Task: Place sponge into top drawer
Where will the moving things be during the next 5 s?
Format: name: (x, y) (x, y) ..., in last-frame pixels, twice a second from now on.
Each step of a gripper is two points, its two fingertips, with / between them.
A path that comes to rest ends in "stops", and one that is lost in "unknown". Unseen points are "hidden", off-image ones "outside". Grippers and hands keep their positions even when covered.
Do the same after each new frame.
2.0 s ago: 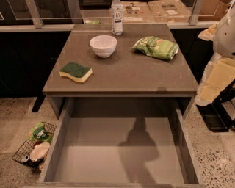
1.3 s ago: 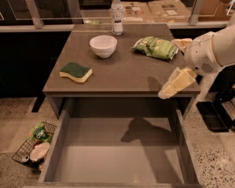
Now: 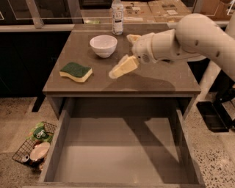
green and yellow sponge: (76, 72) (76, 72) (76, 72) (76, 72) (76, 72) (76, 72) (75, 70) (74, 69) (72, 70) (71, 69) (70, 65)
robot gripper: (111, 76)/(127, 37) (100, 79)/(118, 42) (91, 83)/(108, 48) (81, 85)/(99, 53) (75, 86)/(93, 55) (72, 86)/(88, 58) (73, 80)/(85, 61) (73, 76)/(82, 63) (71, 77)/(80, 63) (70, 76)/(79, 62) (70, 72)/(79, 58)

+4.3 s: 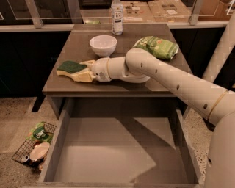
green and yellow sponge: (72, 69) (70, 67) (73, 64) (80, 68) (94, 83) (102, 101) (100, 113) (100, 116) (99, 125) (97, 132) (95, 134)
robot gripper: (71, 76)/(79, 63) (70, 73)/(79, 60) (73, 71)/(82, 56) (81, 76)/(90, 58) (94, 94)/(103, 73) (102, 111)/(110, 90) (101, 123)/(107, 103) (101, 126)/(106, 106) (101, 135)/(105, 116) (100, 141)/(103, 123) (98, 144)/(101, 124)

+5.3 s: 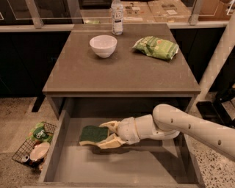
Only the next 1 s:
green and yellow sponge: (94, 135) (95, 140) (98, 149)
robot gripper: (97, 145)/(99, 126) (97, 150)/(99, 126) (98, 156)/(99, 123)

